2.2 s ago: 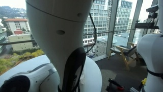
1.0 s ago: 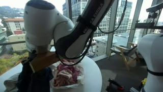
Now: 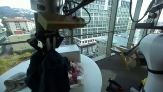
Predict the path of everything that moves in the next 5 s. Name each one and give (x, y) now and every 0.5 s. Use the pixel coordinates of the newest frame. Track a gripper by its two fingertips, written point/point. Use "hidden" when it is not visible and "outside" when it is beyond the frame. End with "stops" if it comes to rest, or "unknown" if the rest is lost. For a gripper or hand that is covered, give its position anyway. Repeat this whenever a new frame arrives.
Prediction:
dark blue cloth: (48, 74) (55, 77) (57, 81) (57, 86) hidden hidden hidden hidden hidden (50, 91) (50, 91)
gripper: (50, 56)/(47, 57) (56, 58)/(54, 59) (53, 75)/(51, 77) (55, 82)/(53, 84) (56, 84)/(55, 86) (56, 91)/outside (57, 90)/outside (60, 84)/outside (68, 81)/outside (72, 85)/outside (71, 90)/outside

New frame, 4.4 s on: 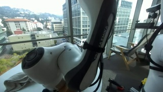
dark blue cloth: (50, 91) (50, 91) (50, 91) (49, 91) (49, 89) (51, 83) (53, 77) (54, 61) (69, 54) (80, 58) (79, 64)
gripper: (71, 84)/outside (71, 88)/outside outside outside outside (58, 91)/outside (56, 73)/(53, 75) (58, 57)/(55, 58) (72, 48)/(69, 49) (83, 52)/(80, 53) (81, 60)/(78, 62)

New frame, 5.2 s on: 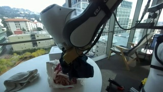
dark blue cloth: (77, 66) (67, 71) (66, 73) (67, 75) (64, 77) (65, 77) (65, 78) (65, 78) (66, 75) (66, 74) (67, 73)
gripper: (77, 61)/(75, 63) (67, 67)/(65, 68) (67, 68)/(65, 69) (68, 70)/(66, 72) (64, 74)/(62, 75) (66, 75)/(64, 77) (66, 78)/(64, 79) (67, 77)/(64, 79) (68, 69)/(60, 75) (69, 63)/(60, 69) (73, 58)/(65, 64)

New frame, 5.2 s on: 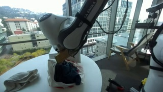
dark blue cloth: (67, 73) (67, 73) (66, 73) (66, 73) (66, 73) (66, 73) (65, 73) (65, 72) (66, 72) (66, 72) (64, 70)
white and red plastic bag: (66, 74) (66, 74) (66, 74) (66, 74) (66, 74) (66, 74) (66, 74) (67, 74) (67, 73) (66, 73) (64, 71)
gripper: (73, 57)/(64, 63) (77, 61)/(67, 68) (87, 63)/(78, 70) (92, 70)/(84, 78) (87, 72)/(79, 79) (85, 72)/(76, 77) (86, 76)/(78, 82) (86, 78)/(80, 82) (86, 77)/(85, 78) (86, 68)/(86, 69) (82, 54)/(82, 55)

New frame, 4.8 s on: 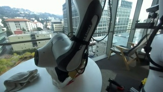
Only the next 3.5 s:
dark blue cloth: (65, 71) (62, 67) (65, 69) (63, 67) (68, 68) (66, 72) (64, 77) (65, 78)
white and red plastic bag: (65, 72) (62, 69) (65, 71) (64, 69) (71, 69) (76, 70) (77, 71) (78, 72)
gripper: (84, 60)/(84, 61) (79, 46)/(78, 46) (82, 48)/(81, 48) (82, 45)/(81, 46) (78, 37)/(77, 38) (79, 54)/(79, 54) (80, 59)/(77, 63) (78, 60)/(69, 70)

